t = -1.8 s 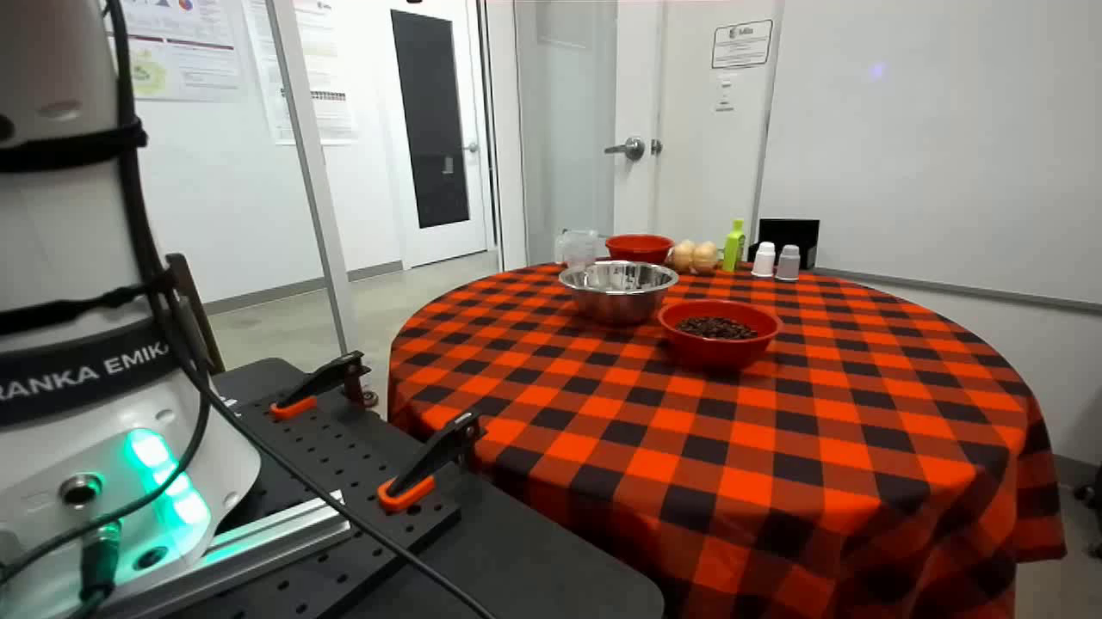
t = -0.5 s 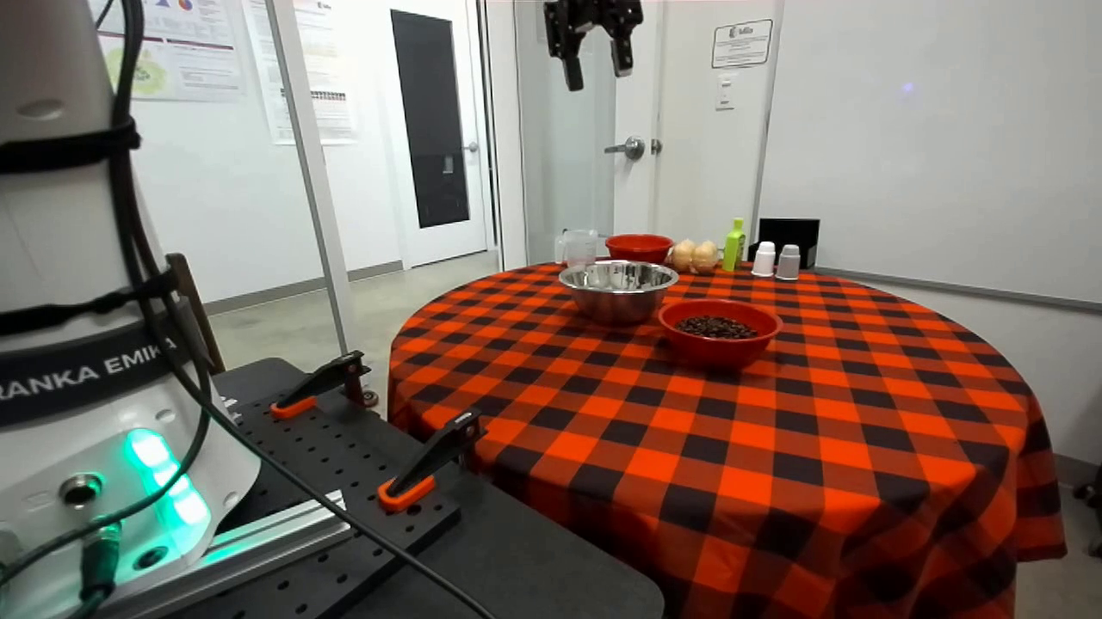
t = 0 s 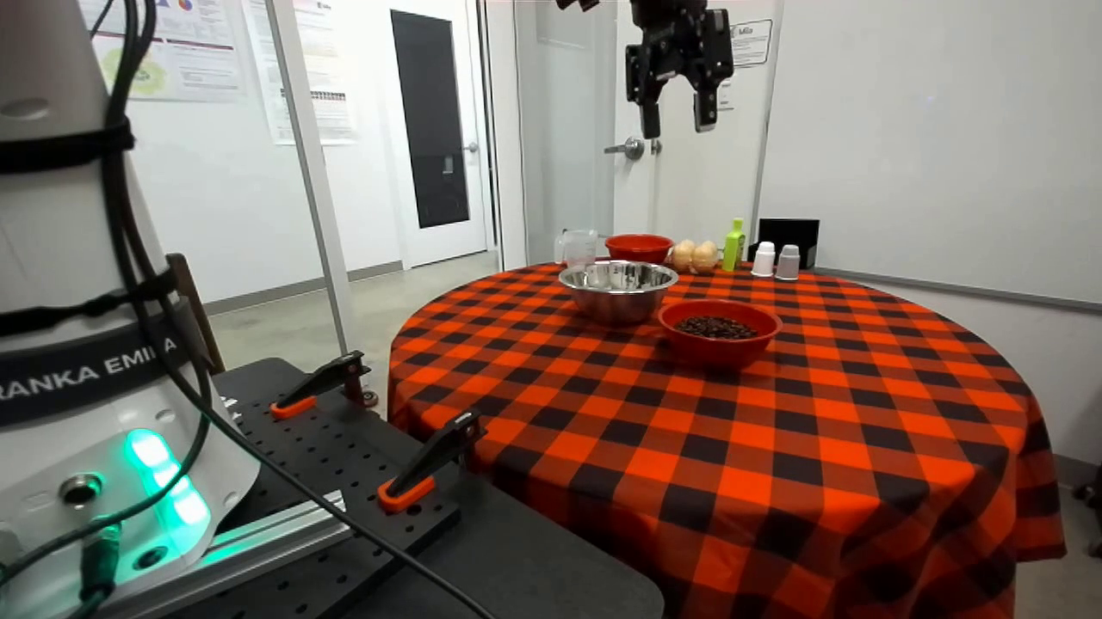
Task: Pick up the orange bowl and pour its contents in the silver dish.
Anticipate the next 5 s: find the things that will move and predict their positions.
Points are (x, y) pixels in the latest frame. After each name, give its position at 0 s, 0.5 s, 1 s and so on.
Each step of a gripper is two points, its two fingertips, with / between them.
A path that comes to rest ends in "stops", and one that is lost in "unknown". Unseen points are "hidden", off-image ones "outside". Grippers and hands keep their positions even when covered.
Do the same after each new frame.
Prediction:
orange plastic bowl: (718, 334) (718, 334) (718, 334) (718, 334) (718, 334) (718, 334) (715, 333) (708, 329) (699, 323) (689, 318) (688, 319)
dark brown beans: (715, 328) (715, 328) (715, 328) (715, 328) (715, 328) (715, 328) (713, 328) (707, 326) (697, 320) (687, 314) (687, 316)
gripper: (709, 135)/(658, 142) (729, 218)/(684, 211) (737, 286)/(691, 273) (769, 311)/(721, 298) (786, 326)/(730, 314) (785, 346)/(728, 332) (763, 360)/(714, 340) (753, 357)/(713, 327) (718, 346)/(687, 314) (715, 364)/(685, 330) (731, 390)/(702, 351)

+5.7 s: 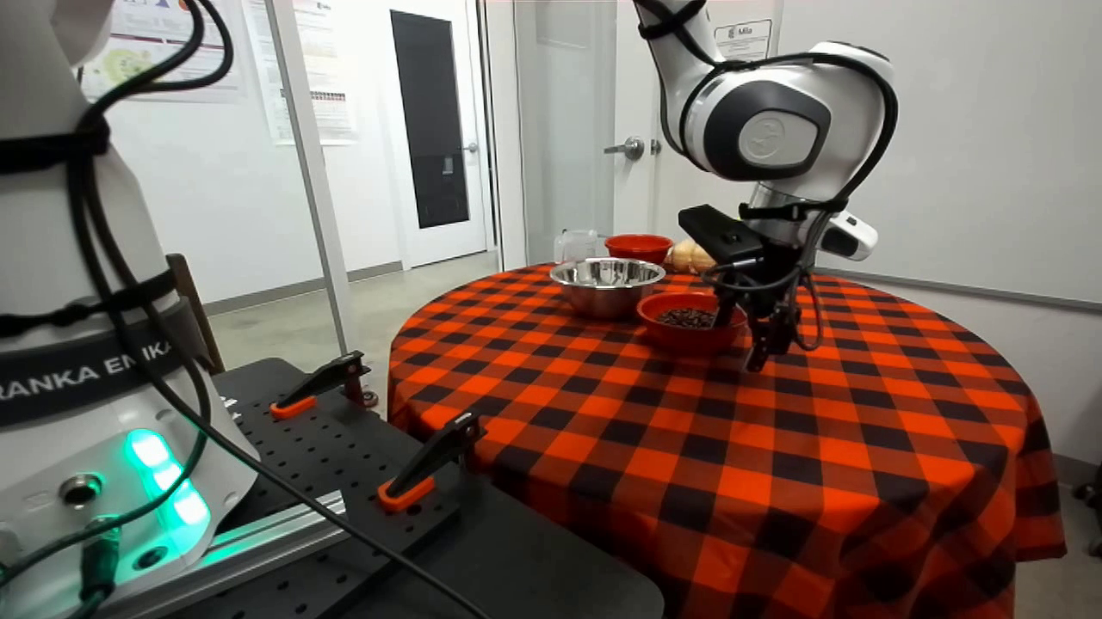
orange plastic bowl: (691, 323) (692, 323) (693, 324) (694, 324) (697, 325) (701, 327) (703, 328) (700, 323) (697, 314) (703, 297) (710, 270)
gripper: (749, 374)/(719, 336) (764, 362)/(732, 325) (773, 361)/(736, 329) (773, 359)/(731, 332) (781, 368)/(735, 343) (774, 377)/(727, 353) (756, 376)/(720, 357) (730, 364)/(721, 357) (711, 339)/(708, 335) (721, 319)/(719, 317) (739, 288)/(736, 285)

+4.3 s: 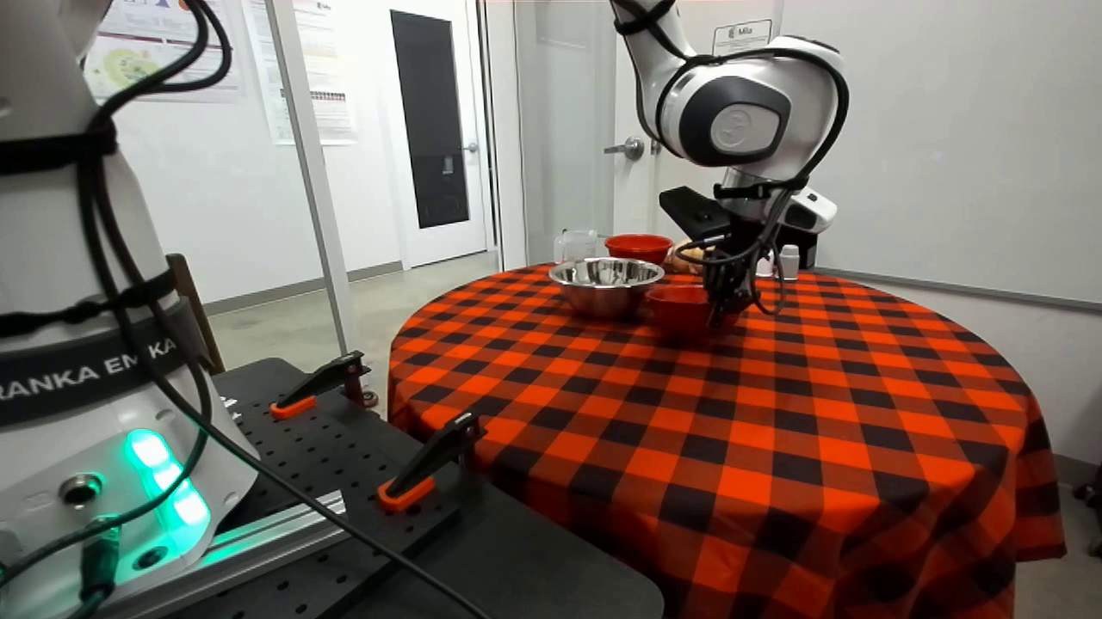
orange plastic bowl: (697, 308) (709, 285) (711, 251) (695, 211) (681, 208) (666, 208) (657, 208) (655, 207) (652, 201) (646, 190) (645, 172)
dark brown beans: hidden hidden hidden hidden hidden (644, 229) (640, 233) (631, 244) (621, 256) (617, 269) (618, 279)
gripper: (712, 330)/(710, 327) (732, 304)/(730, 301) (745, 266)/(741, 264) (734, 213)/(731, 212) (698, 192)/(694, 192) (702, 186)/(698, 188) (682, 188)/(679, 190) (683, 183)/(680, 186) (672, 169)/(669, 172) (660, 150)/(658, 154) (652, 127)/(650, 132)

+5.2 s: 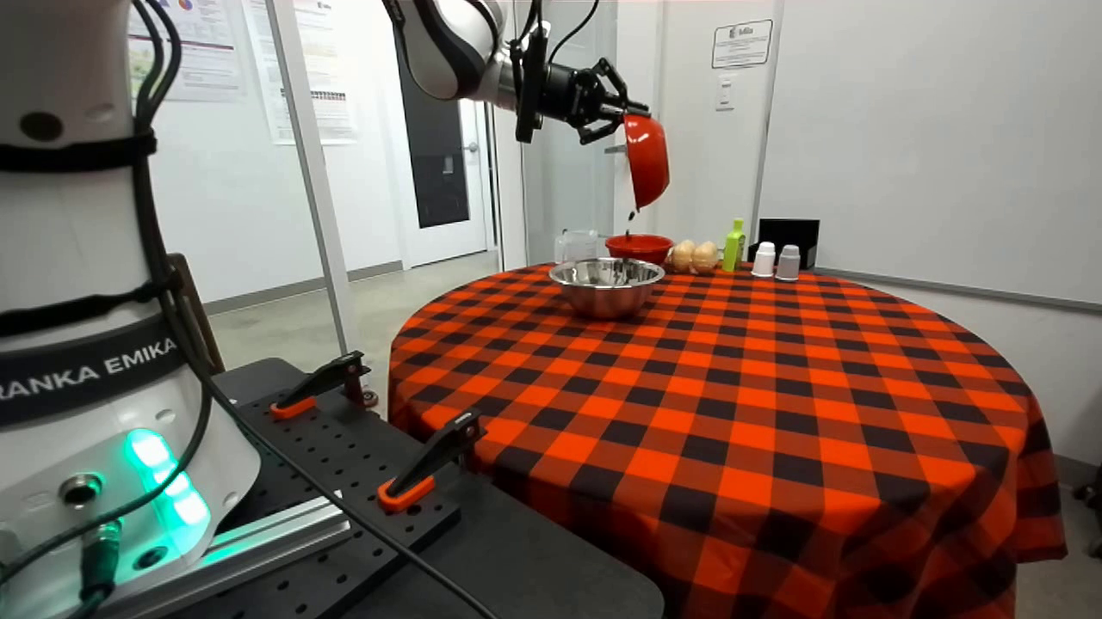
orange plastic bowl: (646, 162) (640, 151) (639, 194) (660, 227) (673, 256) (673, 273) (696, 291) (699, 309) (691, 323) (684, 331) (684, 337)
gripper: (650, 115)/(648, 119) (643, 98)/(642, 103) (658, 155)/(656, 159) (699, 203)/(695, 205) (714, 252)/(710, 252) (693, 285)/(691, 284) (697, 314)/(697, 311) (698, 334)/(697, 331) (685, 353)/(685, 346) (681, 348)/(672, 319) (689, 298)/(648, 274)

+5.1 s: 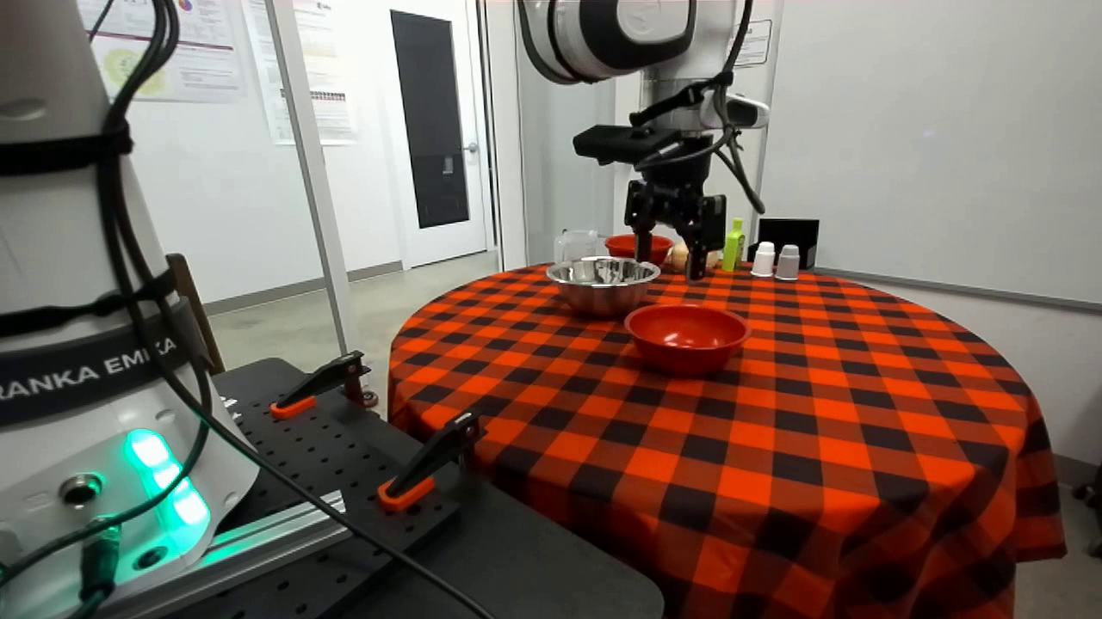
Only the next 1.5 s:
gripper: (693, 284)/(646, 264) (691, 203)/(635, 197) (621, 113)/(560, 110) (564, 26)/(500, 29)

